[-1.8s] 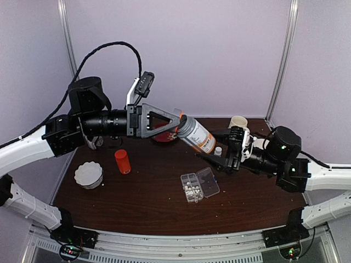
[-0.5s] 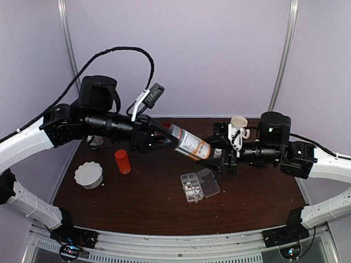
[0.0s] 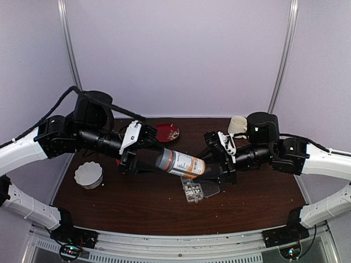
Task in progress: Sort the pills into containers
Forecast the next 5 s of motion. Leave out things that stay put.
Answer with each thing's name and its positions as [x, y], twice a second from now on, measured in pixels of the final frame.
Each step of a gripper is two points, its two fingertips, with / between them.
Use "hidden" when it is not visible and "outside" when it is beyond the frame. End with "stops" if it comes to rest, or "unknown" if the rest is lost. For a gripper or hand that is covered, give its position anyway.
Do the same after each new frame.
pill bottle with grey cap: [181, 163] [179, 166] [184, 158] [186, 155] [188, 151] [190, 148] [185, 154] [184, 160] [190, 154] [186, 153] [181, 153]
left gripper: [161, 170]/[166, 148] [159, 172]/[167, 152] [169, 164]/[171, 144] [171, 160]/[172, 141] [174, 157]/[173, 137] [176, 154]/[174, 133] [166, 156]/[175, 137] [163, 168]/[177, 142] [157, 168]/[156, 128] [160, 142]/[156, 137] [166, 140]/[162, 142]
right gripper: [193, 180]/[198, 157] [191, 182]/[196, 159] [194, 174]/[200, 152] [196, 171]/[202, 149] [197, 169]/[205, 146] [199, 167]/[207, 144] [196, 170]/[204, 150] [196, 175]/[203, 156] [200, 171]/[210, 150] [196, 169]/[203, 147] [190, 168]/[196, 146]

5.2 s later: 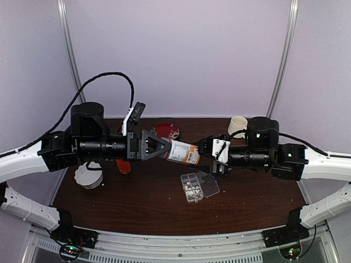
pill bottle with grey cap: [179, 152] [180, 151] [179, 153] [177, 152] [177, 157] [174, 167] [174, 183] [169, 195] [151, 161] [147, 156] [146, 154]
left gripper: [171, 146]/[166, 146] [171, 146]/[167, 143] [166, 156]/[164, 143] [158, 163]/[163, 139] [156, 166]/[166, 143] [155, 174]/[166, 153] [163, 181]/[170, 171] [164, 195]/[167, 183] [150, 162]/[149, 149] [149, 158]/[146, 145] [138, 148]/[139, 134]
right gripper: [188, 167]/[194, 144] [189, 166]/[195, 143] [190, 168]/[194, 145] [188, 167]/[196, 144] [189, 171]/[197, 149] [194, 176]/[195, 151] [204, 170]/[213, 149] [213, 172]/[227, 155] [217, 168]/[233, 152] [216, 169]/[232, 153] [216, 165]/[233, 151]

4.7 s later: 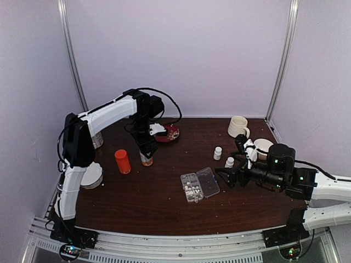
orange pill bottle: [123, 163] [123, 163] [123, 163] [123, 163] [123, 163] [123, 163] [123, 163] [123, 163] [123, 163] [126, 161] [149, 154]
orange bottle cap: [121, 155] [121, 155] [121, 155] [121, 155] [121, 155] [121, 155] [121, 155] [121, 155] [121, 155] [123, 152] [140, 144]
left gripper: [149, 157]/[144, 144] [128, 140]/[135, 125] [114, 142]/[124, 130] [116, 147]/[126, 139] [116, 154]/[130, 152] [116, 155]/[129, 153] [115, 155]/[129, 154] [115, 155]/[128, 155] [115, 155]/[129, 155] [118, 154]/[131, 153] [143, 145]/[144, 140]
right gripper: [215, 170]/[231, 154] [218, 161]/[235, 149] [218, 158]/[235, 147] [219, 160]/[236, 152] [217, 161]/[235, 152] [215, 162]/[232, 152] [213, 163]/[230, 153] [211, 163]/[228, 153] [211, 163]/[228, 152] [210, 163]/[227, 152] [208, 166]/[220, 151]

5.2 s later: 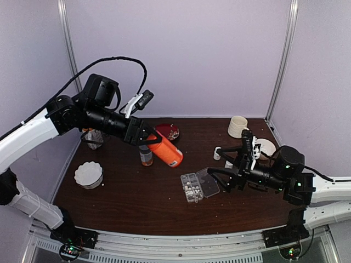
orange pill bottle: [166, 150] [175, 148] [178, 145] [178, 144] [178, 150] [182, 156] [188, 161] [192, 167] [189, 167] [186, 167] [184, 166]
orange bottle cap: [153, 139] [159, 136] [160, 133] [160, 132] [161, 141] [164, 149] [169, 156] [173, 163] [170, 163] [167, 163] [165, 162]
left gripper: [161, 139]/[154, 133] [167, 135]/[160, 133] [168, 132]/[162, 131] [168, 131]/[162, 130] [168, 135]/[159, 144] [165, 148]/[160, 148] [159, 163]/[163, 146] [155, 177]/[166, 144] [157, 175]/[167, 146] [159, 172]/[169, 148] [162, 171]/[170, 149]
right gripper: [207, 170]/[216, 150] [194, 171]/[204, 147] [186, 166]/[198, 147] [184, 164]/[198, 147] [186, 166]/[198, 147] [192, 171]/[201, 151] [199, 176]/[207, 156] [205, 181]/[212, 161] [202, 181]/[209, 161] [199, 180]/[207, 162] [197, 180]/[206, 161]

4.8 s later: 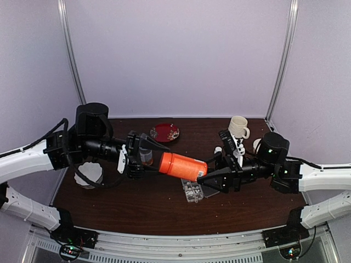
orange pill bottle: [184, 167] [184, 166] [185, 163] [193, 143] [193, 148] [193, 155] [192, 158] [194, 159] [195, 161] [188, 170] [185, 171]
orange bottle cap: [165, 163] [165, 162] [166, 157] [176, 134] [175, 141] [175, 148] [175, 151] [177, 152] [179, 154] [169, 165] [166, 166]
left gripper: [161, 171]/[170, 150] [163, 172]/[169, 149] [166, 168]/[170, 145] [180, 137]/[176, 128] [182, 134]/[172, 146] [181, 140]/[170, 154] [184, 129]/[170, 151] [166, 139]/[158, 138] [141, 162]/[143, 124] [158, 181]/[169, 144] [163, 180]/[173, 146]
right gripper: [197, 180]/[206, 162] [197, 179]/[206, 161] [197, 177]/[206, 158] [200, 160]/[211, 141] [200, 164]/[210, 144] [201, 170]/[210, 149] [200, 173]/[209, 153] [201, 176]/[211, 156] [204, 179]/[213, 158] [200, 186]/[208, 165] [196, 187]/[205, 166]

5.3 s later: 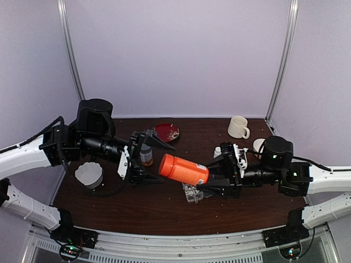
orange pill bottle: [185, 170] [187, 169] [191, 157] [200, 153] [208, 168] [209, 179] [203, 180] [201, 181] [202, 182] stops
orange bottle cap: [166, 165] [168, 164] [171, 149] [160, 124] [145, 124] [147, 139] [144, 147] [143, 150] [144, 152] [145, 154] [145, 155]
left gripper: [165, 181]/[175, 149] [167, 177]/[175, 150] [173, 160]/[173, 139] [167, 131]/[159, 118] [155, 127]/[145, 120] [156, 144]/[145, 134] [153, 152]/[142, 143] [152, 155]/[141, 146] [152, 157]/[141, 148] [153, 159]/[143, 150] [154, 159]/[143, 150]
right gripper: [196, 187]/[205, 165] [197, 184]/[206, 163] [199, 174]/[210, 153] [205, 170]/[217, 151] [212, 184]/[223, 168] [213, 192]/[224, 179] [207, 191]/[217, 179] [204, 191]/[215, 180] [205, 192]/[215, 181] stops

